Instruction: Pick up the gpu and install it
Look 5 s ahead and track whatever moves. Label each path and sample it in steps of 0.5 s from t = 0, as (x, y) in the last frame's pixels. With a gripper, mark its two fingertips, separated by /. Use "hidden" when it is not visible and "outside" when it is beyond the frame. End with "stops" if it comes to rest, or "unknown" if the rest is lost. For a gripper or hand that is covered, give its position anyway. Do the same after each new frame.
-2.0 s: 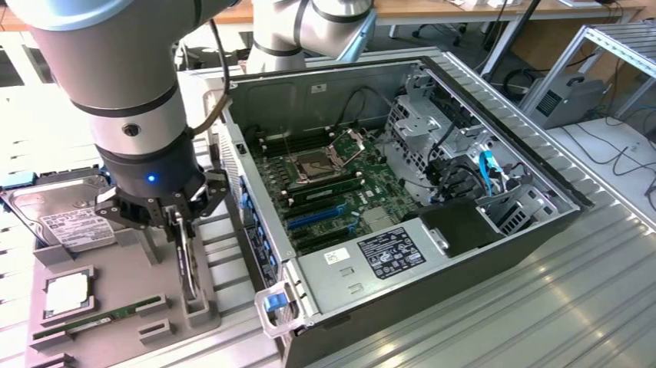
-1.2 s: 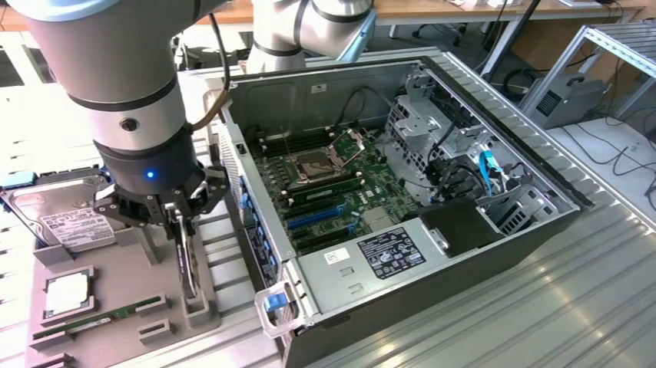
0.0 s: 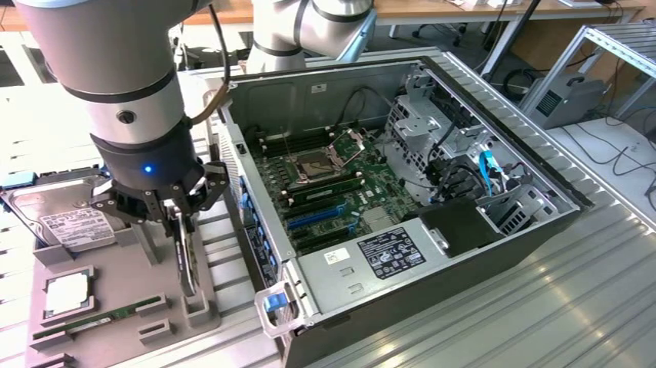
slim graphics card: (183, 249) (183, 248) (183, 247) (182, 245) (181, 244) (181, 243) (181, 242) (180, 240) stops
gripper: (189, 225)/(174, 228) (189, 223)/(174, 227) (188, 222)/(173, 225) (188, 220)/(173, 224) (187, 219)/(172, 222) (187, 218)/(172, 221) (187, 217)/(171, 220) (186, 215)/(170, 218) stops

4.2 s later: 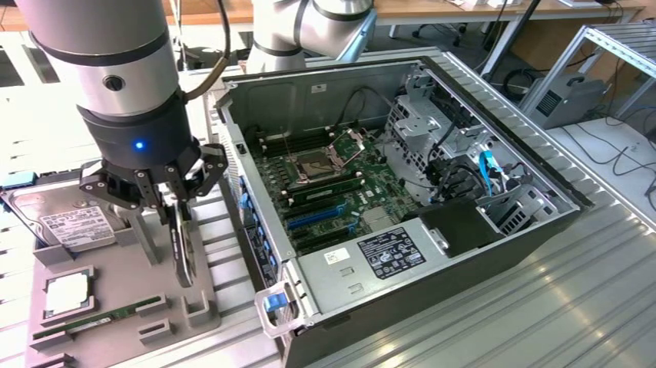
slim graphics card: (179, 238) (179, 236) (179, 235) (178, 234) (177, 232) (177, 231) (177, 230) (177, 228) stops
gripper: (185, 213)/(170, 216) (185, 211)/(169, 214) (184, 209)/(168, 212) (184, 208)/(168, 211) (184, 207)/(167, 210) (183, 205)/(167, 209) (183, 204)/(166, 207) (182, 203)/(166, 206) stops

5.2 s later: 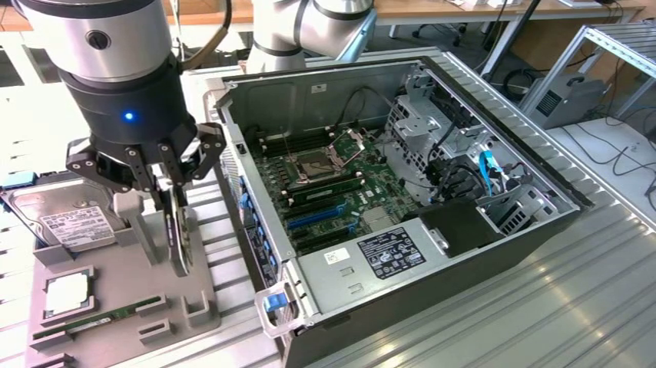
slim graphics card: (175, 223) (175, 221) (174, 219) (174, 218) (174, 216) (173, 214) (173, 213) (172, 212) (171, 210) stops
gripper: (181, 199)/(165, 202) (181, 197)/(164, 201) (180, 196)/(164, 199) (180, 194)/(163, 197) (180, 193)/(163, 196) (179, 191)/(162, 195) (179, 190)/(162, 193) (178, 189)/(161, 192) (178, 187)/(161, 190) stops

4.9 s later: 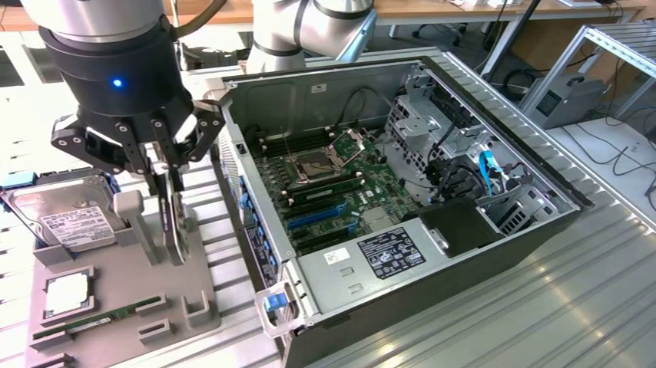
slim graphics card: (171, 206) (171, 205) (170, 204) (169, 202) (168, 200) (168, 197) (167, 194) (166, 192) (165, 188) (163, 181) (161, 175)
gripper: (177, 184)/(159, 187) (177, 182)/(159, 185) (176, 181)/(158, 184) (176, 179)/(158, 182) (175, 177)/(157, 180) (175, 175)/(156, 178) (174, 172)/(155, 175) (173, 170)/(155, 173) (173, 167)/(154, 170) (171, 162)/(152, 165) (168, 152)/(148, 155)

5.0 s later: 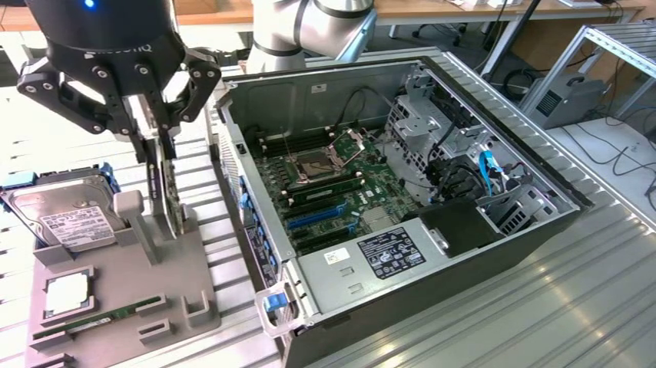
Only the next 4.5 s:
slim graphics card: (161, 175) (172, 172) (196, 153) (211, 142) (219, 138) (229, 134) (239, 131) (247, 129) (254, 127) (261, 126)
gripper: (168, 152)/(148, 155) (174, 149)/(155, 152) (208, 129)/(190, 132) (217, 125)/(200, 127) (225, 121)/(208, 123) (234, 117)/(217, 119) (243, 114)/(227, 116) (251, 113)/(235, 115) (257, 112)/(242, 114) (263, 112)/(247, 114)

